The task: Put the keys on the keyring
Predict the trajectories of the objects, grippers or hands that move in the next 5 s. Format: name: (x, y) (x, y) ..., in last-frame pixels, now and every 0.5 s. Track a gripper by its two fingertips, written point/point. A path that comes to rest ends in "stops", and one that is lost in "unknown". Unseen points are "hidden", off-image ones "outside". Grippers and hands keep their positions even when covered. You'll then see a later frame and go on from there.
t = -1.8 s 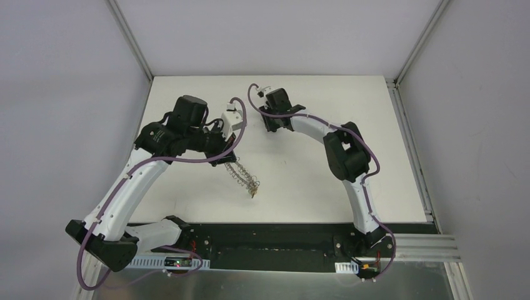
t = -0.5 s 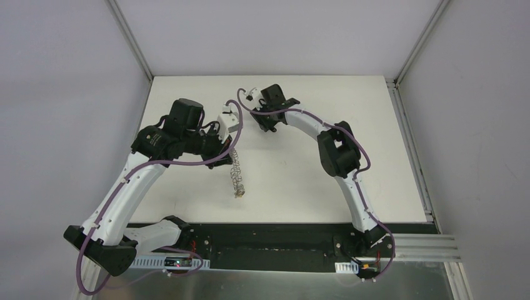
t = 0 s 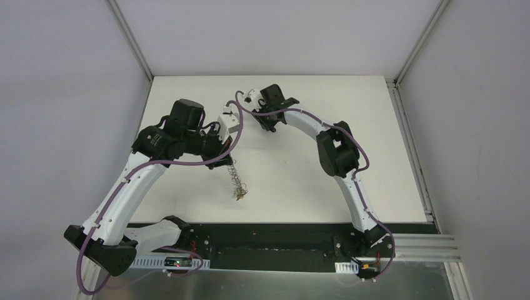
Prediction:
key with black tag: (273, 129) (272, 129) (272, 136) (277, 141) (279, 144) (278, 148) (282, 151) stops
robot's right gripper: (264, 127)/(268, 123) (265, 126)/(267, 124) (270, 129)/(271, 129) (279, 138)/(279, 138) (279, 136)/(279, 136) (282, 146)/(282, 146) (286, 153)/(288, 152) stops

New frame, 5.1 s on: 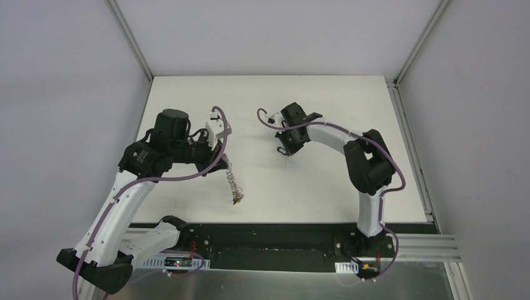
large metal keyring with green and yellow tagged keys: (232, 178) (234, 170) (240, 160) (252, 156) (254, 163) (254, 162) (255, 161) (256, 161) (257, 163) (253, 163) (253, 164)
key with black tag: (282, 152) (280, 144) (273, 136) (270, 140) (272, 152) (271, 152) (269, 152) (267, 152) (264, 150) stops
robot's left gripper: (228, 163)/(229, 164) (229, 157)/(229, 158) (235, 143)/(236, 144) (253, 137)/(253, 138) (254, 146)/(254, 147) (249, 148)/(250, 150) (252, 149)/(252, 150) (253, 145)/(254, 146) stops
robot's right gripper: (288, 154)/(288, 154) (283, 135)/(283, 135) (275, 130)/(275, 130) (271, 135)/(271, 135) (273, 147)/(273, 147) (271, 148)/(271, 148) (270, 147)/(270, 147) (267, 147)/(267, 147) (264, 145)/(264, 145) (261, 146)/(261, 146) (260, 147)/(260, 147)

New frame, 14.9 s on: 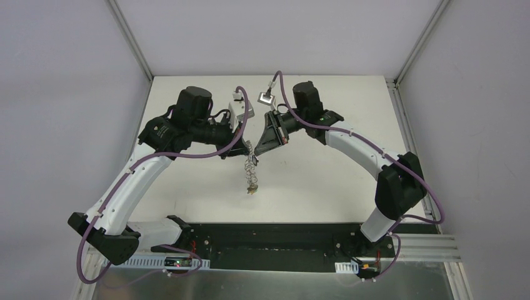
large metal keyring with green and yellow tagged keys: (251, 166) (251, 169) (249, 169) (249, 168) (252, 175) (249, 173) (248, 163) (253, 162) (258, 164) (262, 163) (266, 163)
key with black tag: (256, 159) (255, 160) (255, 161) (255, 161) (253, 161) (257, 156) (264, 153) (269, 150) (290, 140) (312, 138) (321, 146)
robot's left gripper: (251, 150)/(251, 151) (251, 151)/(252, 152) (252, 152)/(252, 153) (253, 153)/(253, 154) (254, 157)/(254, 158) (252, 153)/(252, 154) (250, 141)/(251, 142) (255, 143)/(256, 143) (256, 144)/(256, 144) (278, 154)/(279, 155) (290, 158)/(291, 158)
robot's right gripper: (255, 153)/(255, 153) (253, 155)/(253, 155) (253, 156)/(253, 156) (253, 157)/(253, 157) (251, 156)/(251, 156) (256, 150)/(256, 150) (265, 148)/(265, 148) (270, 144)/(270, 144) (294, 128)/(294, 128) (315, 134)/(315, 134) (326, 140)/(326, 140)

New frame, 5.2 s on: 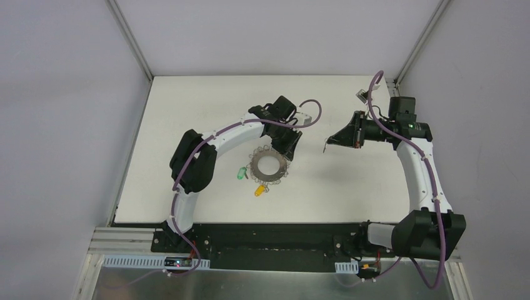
key with black tag: (325, 146) (326, 149) (326, 157) (327, 157) (327, 157) (326, 161) (325, 170) (323, 177) stops
robot's left gripper: (291, 158)/(293, 159) (272, 147)/(284, 155) (276, 148)/(282, 152) (279, 148)/(284, 151) (280, 150)/(282, 151) (281, 149)/(282, 150) (280, 152)/(281, 152) (277, 154)/(277, 154) stops
robot's right gripper: (328, 140)/(328, 140) (330, 144)/(330, 144) (329, 151)/(329, 151) (329, 152)/(329, 152) (330, 152)/(330, 152) (330, 153)/(330, 153) (330, 167)/(330, 167) (327, 175)/(327, 175) (329, 171)/(330, 171) (323, 153)/(328, 151) (294, 143)/(294, 138)

